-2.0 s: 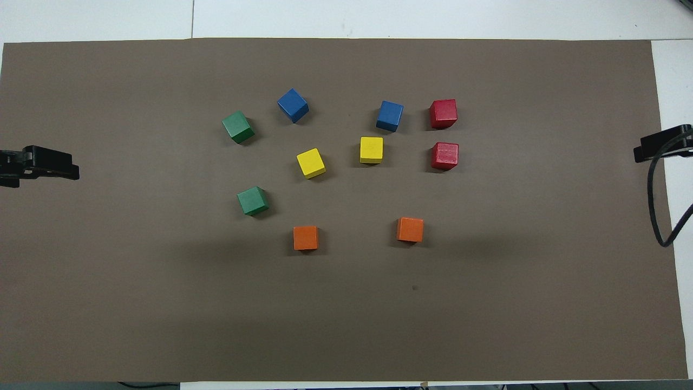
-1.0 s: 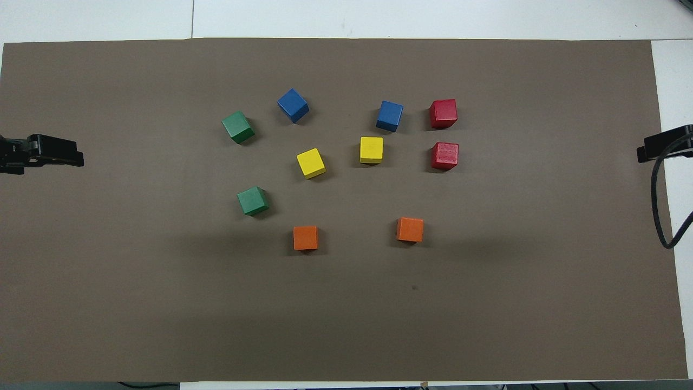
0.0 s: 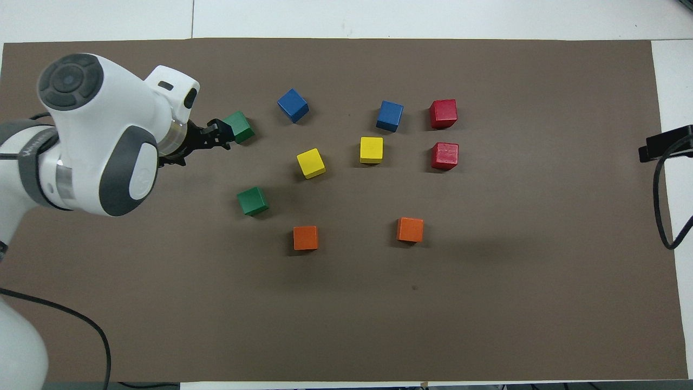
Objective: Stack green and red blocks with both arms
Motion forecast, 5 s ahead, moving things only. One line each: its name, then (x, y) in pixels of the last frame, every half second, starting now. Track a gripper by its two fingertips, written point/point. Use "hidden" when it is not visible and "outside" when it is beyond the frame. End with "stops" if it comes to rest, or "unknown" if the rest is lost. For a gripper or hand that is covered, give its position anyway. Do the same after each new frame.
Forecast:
green block: (253, 202) (253, 202) (253, 202) (253, 202) (253, 202) (171, 192) (127, 190) (137, 190) stops
red block: (445, 156) (445, 156) (445, 156) (445, 156) (445, 156) (445, 156) (445, 156) (445, 156) (448, 155) (468, 152) (514, 156)
robot's left gripper: (226, 143)/(185, 159) (257, 164)/(221, 180) (261, 174)/(226, 190) (269, 185)/(234, 201) (262, 192)/(242, 200) (186, 182)/(162, 187) (140, 182)/(117, 184) (152, 183)/(130, 184) (148, 178)/(127, 179) (147, 180)/(125, 182) (151, 177)/(118, 180)
robot's right gripper: outside/(645, 155) outside/(631, 157) (577, 175)/(524, 171) (501, 166)/(459, 160) (476, 167)/(437, 160) (472, 161)/(433, 155) (467, 158)/(430, 152) (464, 157)/(430, 151) (457, 157)/(436, 153) (487, 155)/(464, 154) (539, 150)/(516, 152)

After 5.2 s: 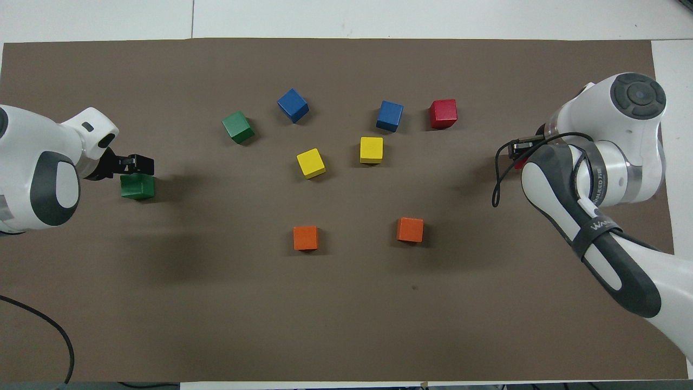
green block: (238, 127) (238, 127) (238, 127) (238, 127) (238, 127) (238, 127) (231, 130) (165, 137) (135, 160) (115, 178) (118, 180)
red block: (443, 114) (443, 114) (443, 114) (443, 114) (443, 114) hidden hidden hidden hidden hidden (518, 130)
robot's left gripper: (148, 169)/(110, 172) (177, 114)/(137, 128) (228, 91)/(194, 110) (240, 105)/(205, 121) (247, 100)/(214, 117) (250, 108)/(217, 125) (245, 118)/(227, 128) (176, 129)/(151, 136) (136, 166)/(112, 167) (129, 168)/(105, 168) (132, 172)/(108, 172)
robot's right gripper: (539, 153)/(516, 155) (538, 159)/(516, 160) (551, 156)/(513, 157) (523, 130)/(480, 128) (482, 116)/(442, 113) (461, 113)/(423, 110) (464, 109)/(427, 108) (459, 107)/(426, 106) (452, 109)/(431, 108) (474, 112)/(451, 114) (538, 121)/(514, 124)

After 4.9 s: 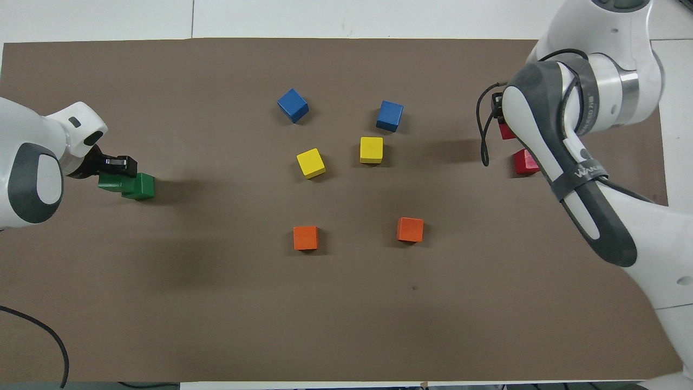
red block: (513, 125) (536, 152) stops
robot's left gripper: (131, 171)/(108, 171) (134, 171)/(110, 171) (136, 171)/(113, 172) (143, 172)/(103, 174) (113, 169)/(67, 171) (72, 182)/(19, 184) (59, 184)/(5, 188) (73, 179)/(20, 182) (73, 179)/(20, 181) (76, 176)/(21, 177) (98, 166)/(40, 166)
robot's right gripper: (526, 115)/(502, 119) (553, 139)/(529, 142) (550, 142)/(527, 145) (551, 145)/(527, 147) (551, 147)/(527, 148) (546, 144)/(523, 145) (553, 149)/(513, 150) (569, 146)/(526, 148) (630, 148)/(575, 151) (660, 169)/(602, 173) (669, 179)/(610, 183)

